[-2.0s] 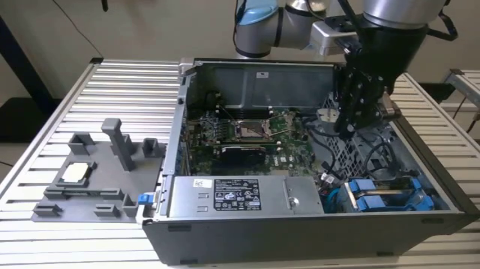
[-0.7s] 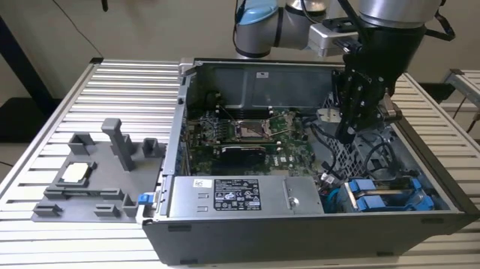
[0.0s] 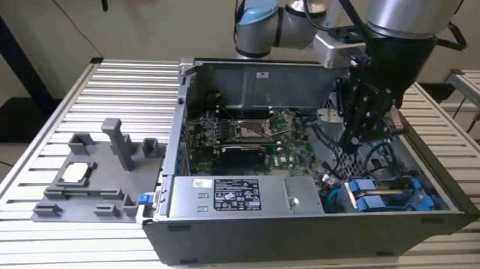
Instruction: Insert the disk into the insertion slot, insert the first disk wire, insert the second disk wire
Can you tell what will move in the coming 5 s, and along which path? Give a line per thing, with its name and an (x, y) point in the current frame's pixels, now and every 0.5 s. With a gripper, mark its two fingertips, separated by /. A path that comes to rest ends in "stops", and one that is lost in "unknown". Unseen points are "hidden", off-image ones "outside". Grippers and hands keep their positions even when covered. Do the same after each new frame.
black disk cable with connector: (328, 144) (331, 146) (335, 147) (341, 149) (348, 150) (352, 150) (356, 151) (360, 151) stops
gripper: (347, 147)/(349, 150) (351, 154)/(353, 157) (358, 161)/(360, 163) (366, 166)/(368, 169) (376, 167)/(378, 170) (386, 169)/(389, 172) (394, 170)/(397, 173) (393, 169)/(395, 172) (389, 163)/(391, 166) (389, 166)/(391, 169) (391, 173)/(394, 176)

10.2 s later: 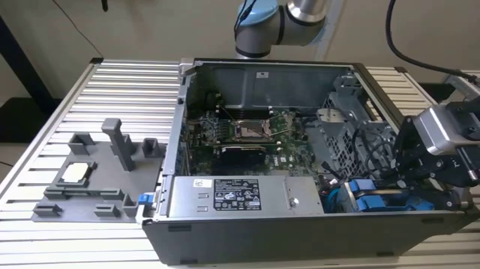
gripper: (388, 179)/(389, 182) (388, 182)/(390, 186) (388, 182)/(390, 186) (393, 173)/(396, 182) (394, 172)/(398, 180) (395, 171)/(398, 179) (394, 173)/(396, 177) (390, 173)/(392, 176) stops

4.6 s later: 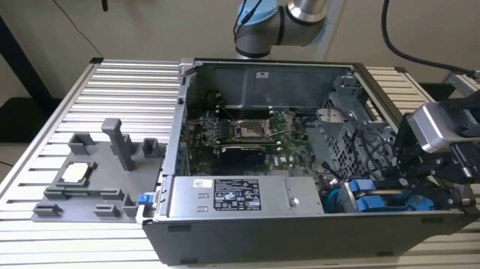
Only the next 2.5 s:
gripper: (390, 175)/(392, 179) (389, 176)/(391, 180) (387, 177)/(389, 181) (386, 175)/(390, 184) (389, 172)/(392, 180) (393, 166)/(397, 174)

